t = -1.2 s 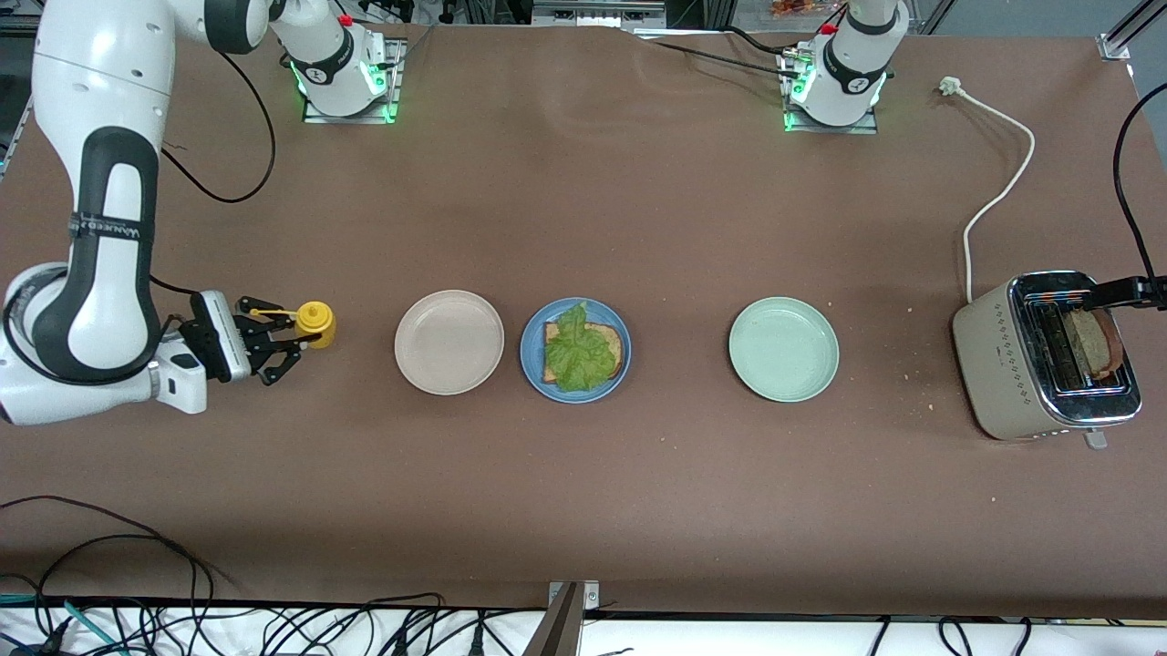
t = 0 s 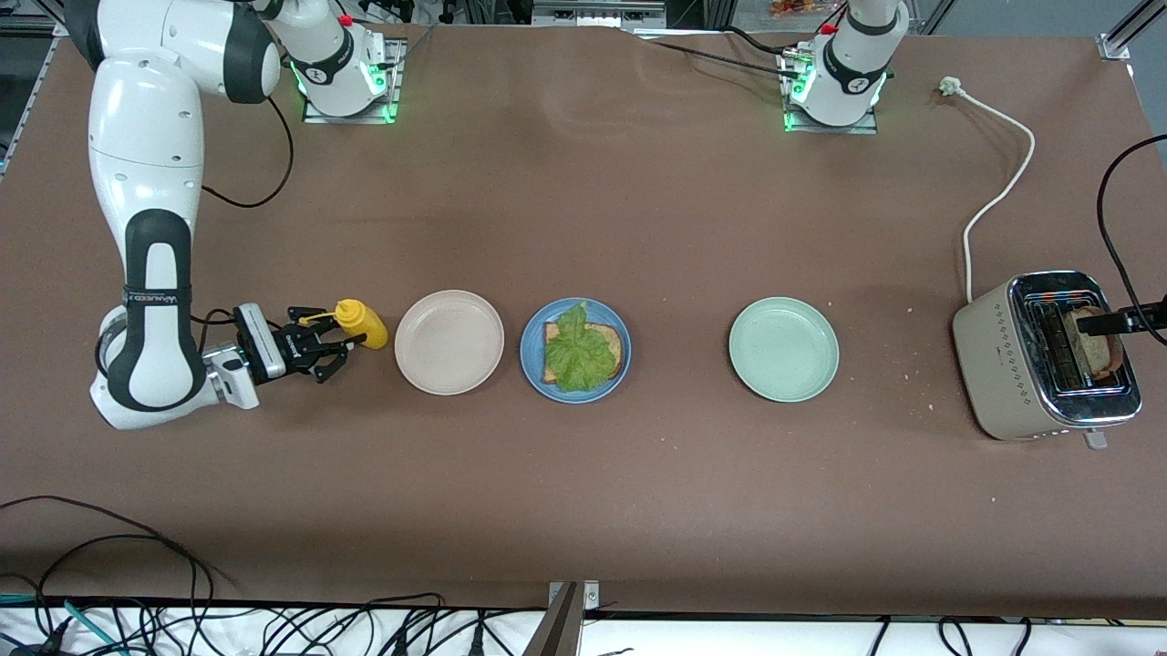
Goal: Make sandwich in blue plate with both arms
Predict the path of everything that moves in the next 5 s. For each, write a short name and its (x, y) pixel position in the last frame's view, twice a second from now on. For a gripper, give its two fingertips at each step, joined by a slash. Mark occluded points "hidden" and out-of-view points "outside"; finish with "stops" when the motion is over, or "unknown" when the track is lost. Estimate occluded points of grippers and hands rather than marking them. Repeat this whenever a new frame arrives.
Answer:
bread slice: (1090, 344) (1090, 344) (1090, 344) (1092, 344) (1094, 344) (1111, 336) (1111, 314) (1032, 326) (899, 323) (713, 317) (611, 321)
robot's left gripper: (1084, 323)/(1146, 312) (1092, 326)/(1148, 314) (1088, 331)/(1141, 320) (1100, 329)/(1111, 327) (1105, 331)/(1112, 330) (1143, 312)/(1149, 311) (1154, 288)/(1160, 288) (1093, 302)/(1099, 302) (933, 303)/(938, 304) (732, 300)/(736, 301) (625, 308)/(628, 308)
robot's right gripper: (364, 335)/(356, 318) (340, 355)/(323, 310) (264, 367)/(256, 316) (245, 361)/(252, 312) (204, 327)/(241, 294) (102, 239)/(169, 219) (106, 234)/(179, 220) (155, 215)/(226, 206) (100, 205)/(171, 205) (92, 199)/(162, 209) (92, 198)/(164, 208)

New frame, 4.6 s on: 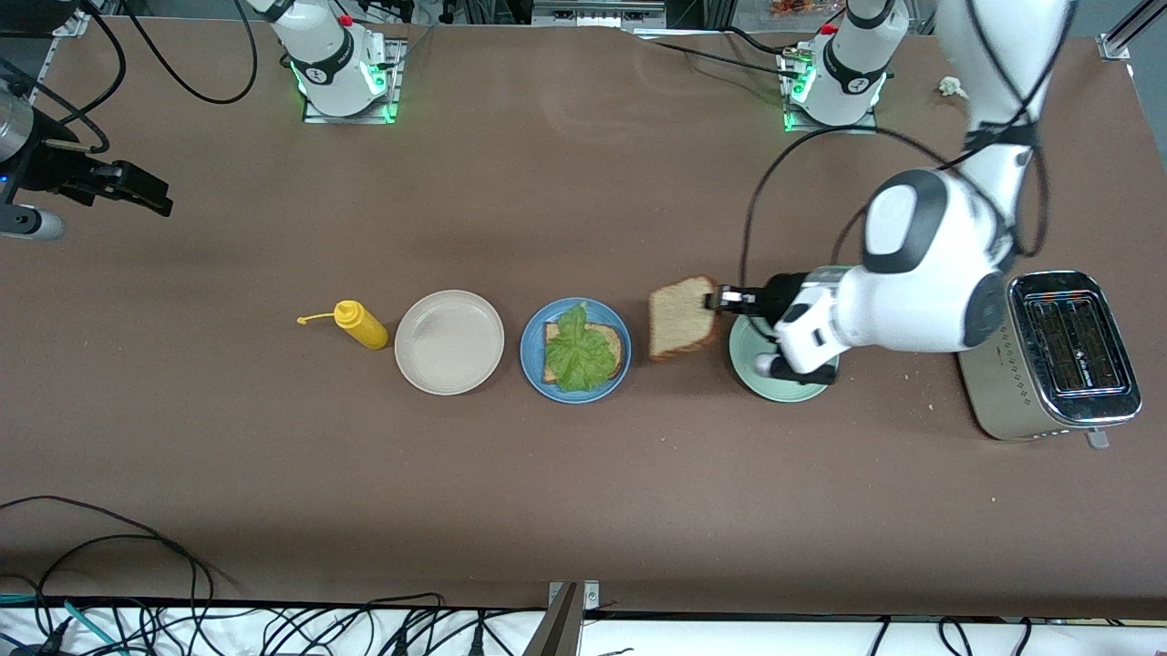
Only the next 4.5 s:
bread slice: (684, 317) (598, 322) (558, 335) (549, 344) (560, 353) stops
robot's left gripper: (706, 300)/(710, 301) (613, 307)/(617, 307) (564, 317)/(567, 317) (562, 326)/(566, 326) (589, 344)/(596, 343) (591, 344)/(624, 341) (639, 376)/(679, 371) (820, 382)/(866, 390) (932, 287)/(1002, 304) (985, 233)/(1063, 247)

